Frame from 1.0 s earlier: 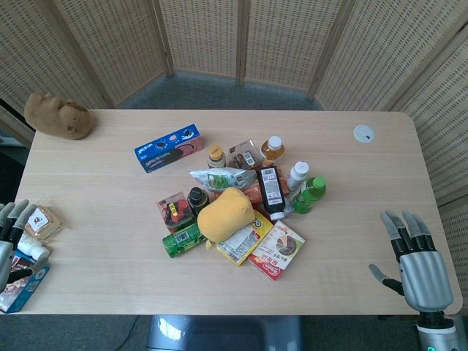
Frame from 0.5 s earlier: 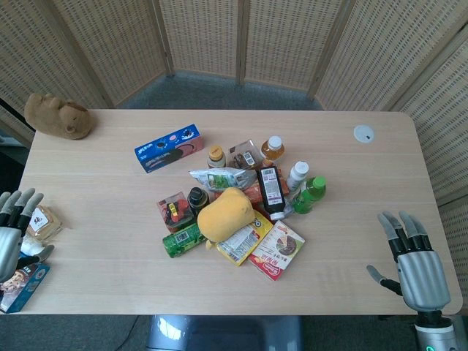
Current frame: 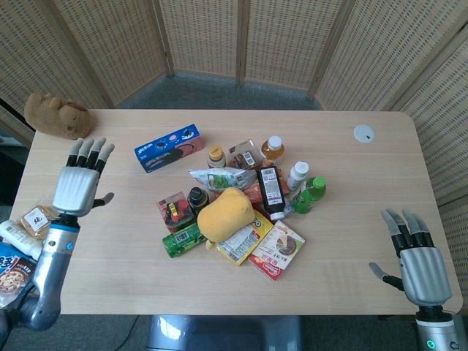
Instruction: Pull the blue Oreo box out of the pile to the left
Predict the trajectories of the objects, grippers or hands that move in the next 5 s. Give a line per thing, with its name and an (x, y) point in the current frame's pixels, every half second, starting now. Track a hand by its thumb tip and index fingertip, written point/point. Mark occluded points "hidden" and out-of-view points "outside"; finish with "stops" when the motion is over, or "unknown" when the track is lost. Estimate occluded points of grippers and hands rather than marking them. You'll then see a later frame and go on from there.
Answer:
blue Oreo box: (169, 148) (169, 148) (169, 148) (169, 148) (169, 148) (169, 148) (169, 148) (162, 152) (151, 156) (149, 156) (141, 162)
left robot hand: (113, 194)/(113, 145) (129, 167)/(128, 120) (141, 161)/(141, 124) (147, 161)/(145, 129) (147, 161)/(144, 129) (148, 161)/(150, 130) (147, 165)/(151, 140) (136, 171)/(142, 146) (119, 176)/(127, 150) (133, 178)/(143, 153) (123, 185)/(133, 162)
right robot hand: (370, 263)/(382, 211) (372, 260)/(385, 208) stops

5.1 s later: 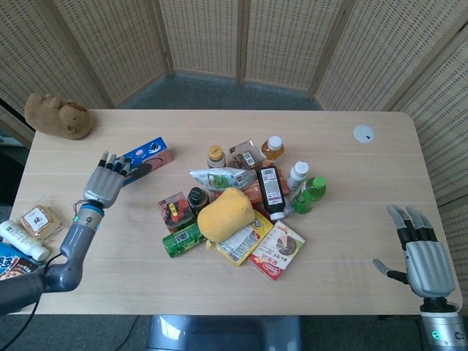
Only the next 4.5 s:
blue Oreo box: (139, 163) (139, 163) (139, 166) (131, 174) (122, 178) (122, 178) (122, 178) (122, 178) (122, 178) (126, 167)
left robot hand: (119, 186)/(129, 164) (106, 185)/(117, 157) (118, 182)/(128, 155) (101, 196)/(110, 171) (88, 203)/(99, 173) (95, 205)/(101, 165) (93, 206)/(91, 162) (96, 202)/(92, 163) (102, 197)/(101, 167) (112, 187)/(107, 158)

